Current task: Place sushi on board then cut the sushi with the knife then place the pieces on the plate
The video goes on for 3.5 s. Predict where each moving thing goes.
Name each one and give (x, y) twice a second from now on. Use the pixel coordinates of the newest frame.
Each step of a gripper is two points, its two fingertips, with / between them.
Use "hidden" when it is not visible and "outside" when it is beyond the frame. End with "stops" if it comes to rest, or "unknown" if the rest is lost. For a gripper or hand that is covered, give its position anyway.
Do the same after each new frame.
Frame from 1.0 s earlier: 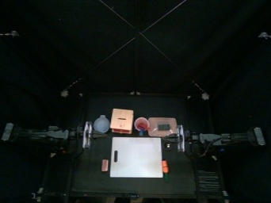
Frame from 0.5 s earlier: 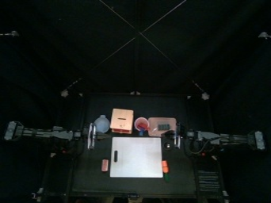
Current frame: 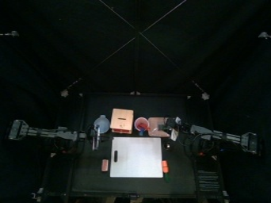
dark green sushi roll: (164, 127) (164, 127) (164, 127) (163, 127) (163, 127) (160, 130) (158, 137) (151, 145)
right gripper: (163, 125)/(160, 133) (163, 124)/(160, 132) (163, 124)/(161, 131) (163, 124)/(162, 130) (163, 124)/(162, 130) (162, 128)/(159, 133) (160, 135)/(156, 140) (154, 144)/(148, 148)

